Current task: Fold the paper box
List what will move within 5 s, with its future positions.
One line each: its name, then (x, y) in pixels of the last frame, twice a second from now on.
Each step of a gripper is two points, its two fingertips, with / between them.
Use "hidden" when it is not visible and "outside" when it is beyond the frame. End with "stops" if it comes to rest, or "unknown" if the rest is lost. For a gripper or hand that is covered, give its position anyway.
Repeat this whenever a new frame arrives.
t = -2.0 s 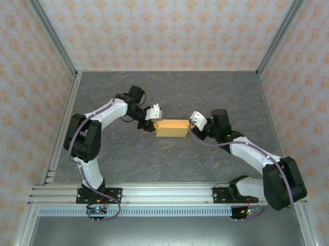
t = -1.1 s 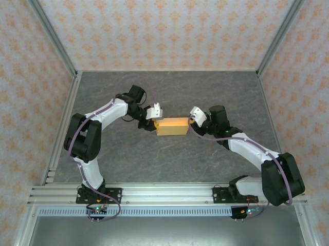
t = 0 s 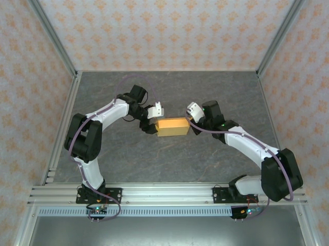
robot's left gripper: (159, 119)/(159, 130) (158, 119)/(158, 134) (155, 118)/(158, 133) (156, 120)/(164, 134) (159, 122)/(167, 138) (165, 122)/(172, 136) (166, 124)/(172, 136) (166, 125)/(171, 135) (165, 124)/(169, 132) stops

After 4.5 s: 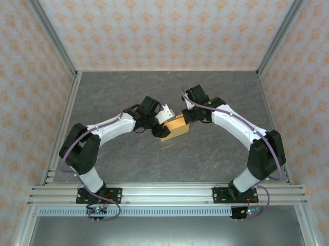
robot's left gripper: (165, 125)/(169, 132) (165, 125)/(169, 132) (164, 124)/(168, 131) (164, 124)/(168, 131) (164, 124)/(168, 131) (162, 121)/(170, 133) (160, 116)/(168, 126) (156, 120)/(160, 123) (159, 121)/(159, 121) (159, 119)/(159, 119) (159, 117)/(160, 117)

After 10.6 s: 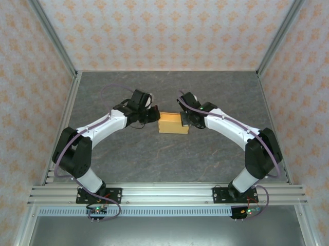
yellow paper box: (174, 123) (173, 124) (173, 124) (174, 124) (174, 125) (174, 125) (174, 125) (174, 125) (173, 129) (173, 130) (172, 120)
robot's left gripper: (159, 117)/(159, 117) (157, 122)/(158, 121) (147, 122)/(158, 121) (157, 119)/(164, 116) (159, 120)/(163, 118) (159, 120)/(163, 118) (159, 120)/(163, 118) (158, 124)/(163, 123) (153, 143)/(159, 142) (149, 132)/(158, 130) (157, 117)/(164, 115)
robot's right gripper: (190, 118)/(190, 118) (190, 120)/(190, 120) (190, 120)/(190, 120) (190, 120)/(190, 120) (189, 122)/(194, 122) (191, 115)/(200, 115) (187, 116)/(191, 119) (188, 121)/(191, 122) (190, 140)/(193, 141) (185, 132)/(192, 134) (181, 114)/(187, 117)

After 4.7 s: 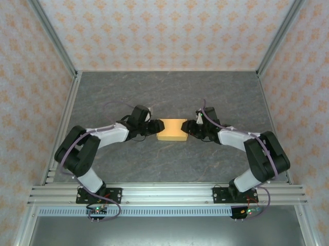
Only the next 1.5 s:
yellow paper box: (172, 130) (171, 113) (171, 110) (171, 110)
robot's left gripper: (156, 129)/(163, 127) (150, 115)/(161, 111) (99, 110)/(119, 107) (98, 119)/(116, 117)
robot's right gripper: (182, 128)/(188, 130) (186, 106)/(194, 109) (221, 112)/(240, 116) (227, 112)/(245, 117)

